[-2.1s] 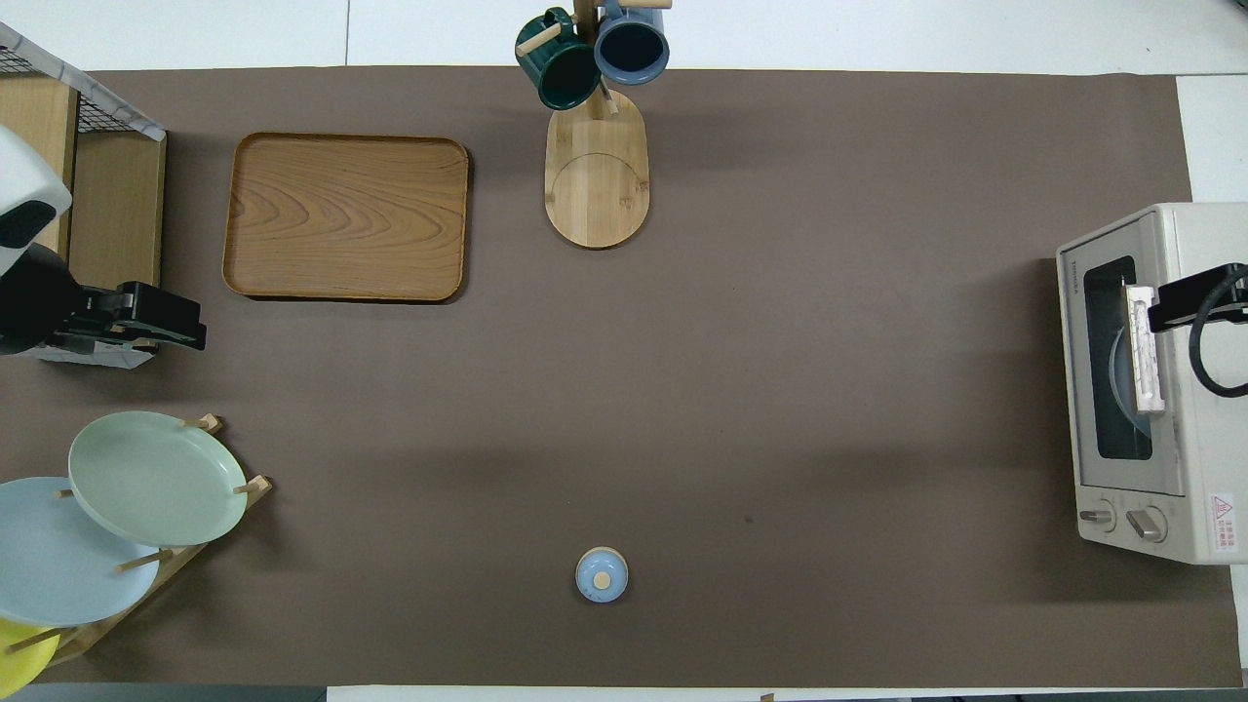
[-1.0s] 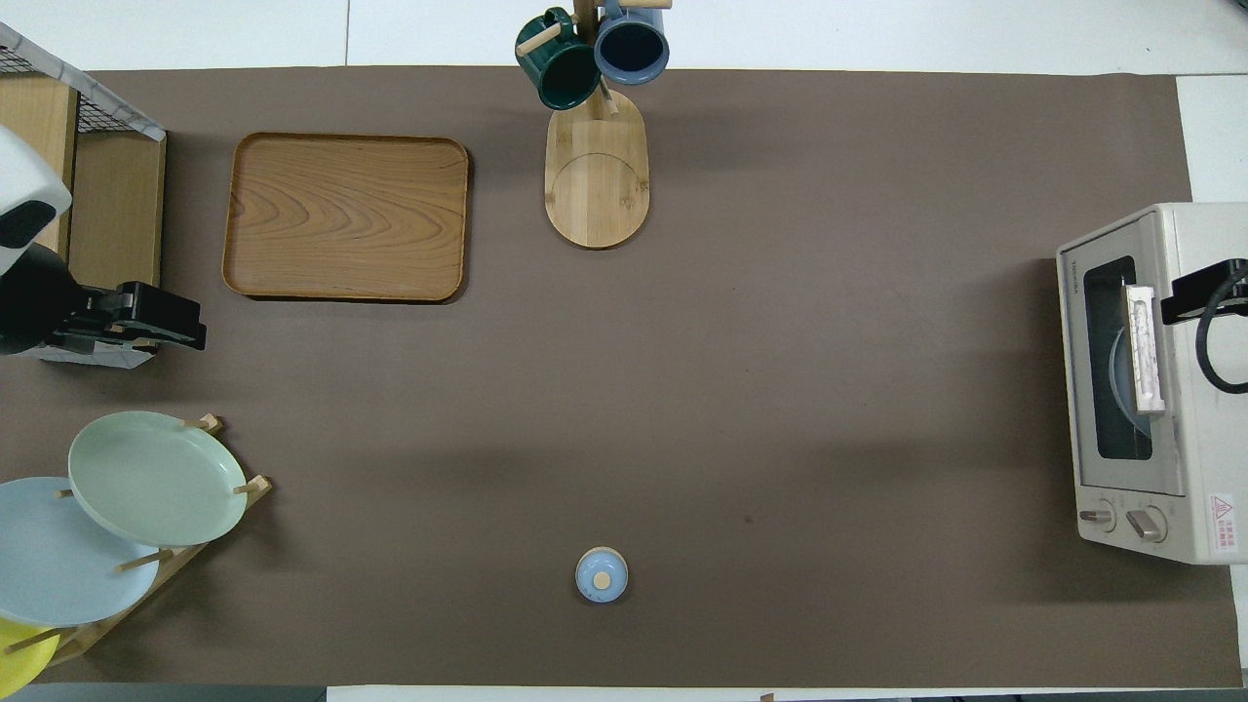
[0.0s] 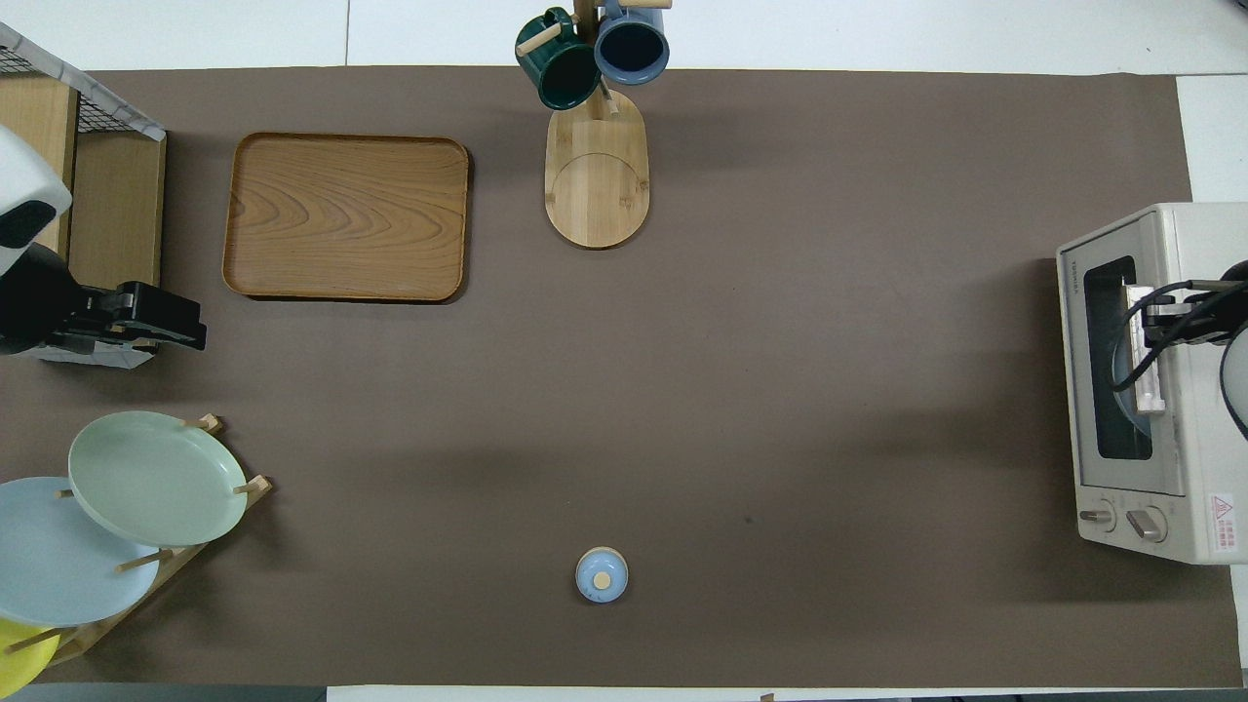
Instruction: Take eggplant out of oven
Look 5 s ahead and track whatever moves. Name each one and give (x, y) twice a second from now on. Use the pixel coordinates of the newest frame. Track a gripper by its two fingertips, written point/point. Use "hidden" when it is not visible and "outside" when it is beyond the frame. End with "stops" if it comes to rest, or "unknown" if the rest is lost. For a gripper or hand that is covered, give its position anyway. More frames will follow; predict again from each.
toaster oven door: (1119, 357) (1118, 357) (1096, 355) (1041, 360) (1017, 364) stops
light blue plate: (1178, 372) (1178, 372) hidden hidden hidden hidden hidden hidden (1090, 359) hidden hidden
robot's right gripper: (1155, 338)/(1154, 338) (1137, 346)/(1136, 346) (1090, 347)/(1089, 347) (983, 347)/(983, 347) (937, 346)/(936, 346) (910, 325)/(909, 325) (1028, 344)/(975, 339) (1050, 373)/(1000, 367) (1033, 374)/(1031, 374) (969, 355)/(968, 355) (842, 341)/(840, 341)

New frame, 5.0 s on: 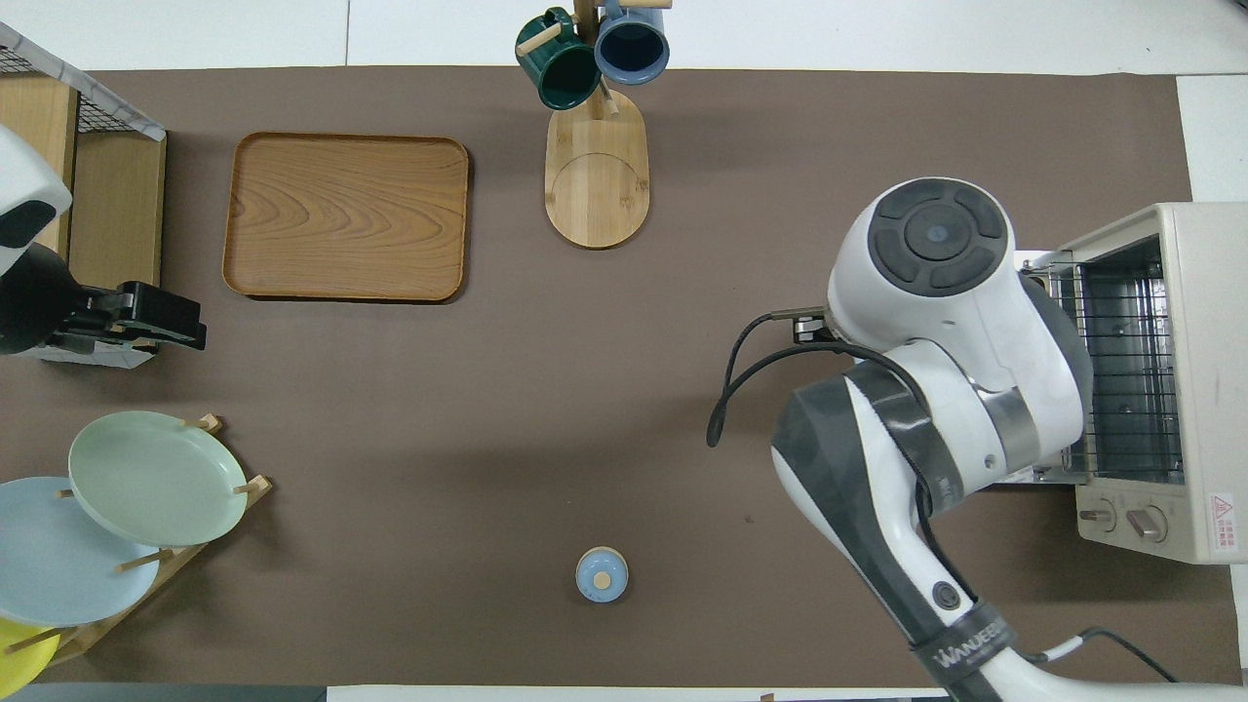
toaster oven door: (1012, 367) (1012, 367) (1012, 367) (1012, 367) (1012, 367) (1012, 367) (1012, 367) (1012, 367) (1014, 366) (1036, 362) (1116, 357)
light blue plate: hidden (749, 335) (640, 353) (609, 364) stops
dark purple eggplant: hidden (747, 339) (646, 360) (610, 369) (601, 365) (601, 365) (601, 365) (601, 365) (601, 365) (593, 359) (512, 305)
robot's left gripper: (191, 334)/(85, 339) (191, 336)/(85, 341) (177, 339)/(72, 346) (160, 341)/(54, 352) (159, 337)/(53, 347) (350, 311)/(257, 329) (584, 344)/(509, 358) (636, 357)/(568, 372) (643, 372)/(585, 382) (622, 376)/(604, 379) (521, 309)/(501, 313)
robot's right gripper: (849, 341)/(847, 341) (673, 332)/(672, 332) (562, 350)/(560, 350) (545, 354)/(538, 353) (616, 325)/(592, 322) (811, 309)/(807, 308) (897, 352)/(897, 352) (915, 361)/(914, 361) (938, 363)/(934, 363) (987, 352)/(983, 353) (1140, 338)/(1122, 341)

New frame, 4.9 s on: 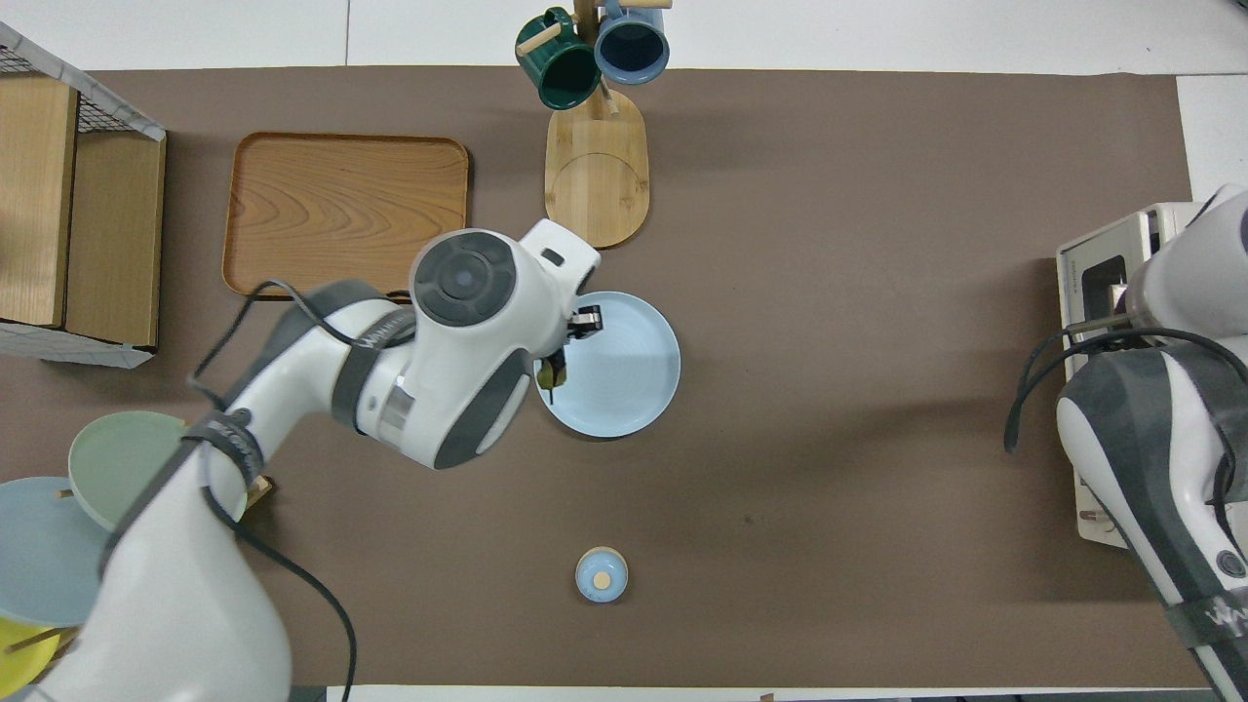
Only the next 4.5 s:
dark purple eggplant: (544, 320) (375, 242) (323, 208) (335, 199) (344, 201) stops
robot's left gripper: (561, 331)/(541, 334) (367, 242)/(346, 246) (336, 214)/(318, 218) (355, 205)/(337, 209) (368, 204)/(312, 213) (261, 199)/(179, 215) (198, 287)/(98, 301) (217, 355)/(120, 366) (214, 354)/(112, 364) (211, 337)/(111, 350)
robot's right gripper: (1132, 339)/(1116, 342) (1212, 328)/(1159, 329) outside/(1147, 322) outside/(1159, 318) outside/(1166, 318) stops

